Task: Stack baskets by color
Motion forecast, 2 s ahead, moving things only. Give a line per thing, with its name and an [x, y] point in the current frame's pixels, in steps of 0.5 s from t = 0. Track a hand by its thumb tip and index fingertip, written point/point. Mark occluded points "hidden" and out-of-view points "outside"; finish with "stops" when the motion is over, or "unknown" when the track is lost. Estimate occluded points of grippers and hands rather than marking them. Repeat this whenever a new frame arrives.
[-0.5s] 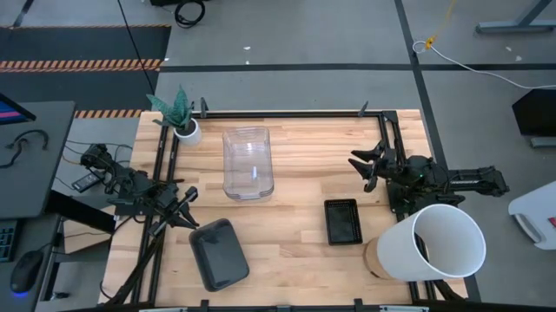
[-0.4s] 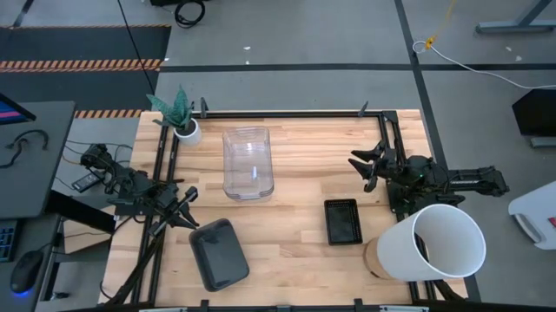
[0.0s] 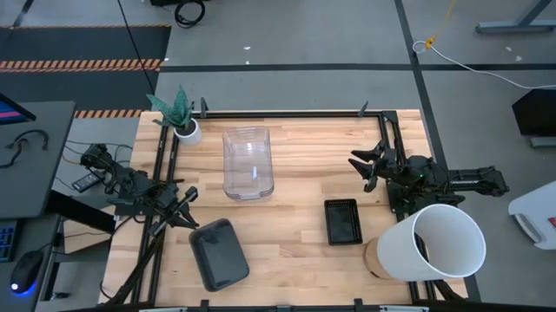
human hand: outside [0, 296]/[10, 275] [1, 288]/[15, 267] [1, 280]/[20, 259] [2, 275]/[23, 255]

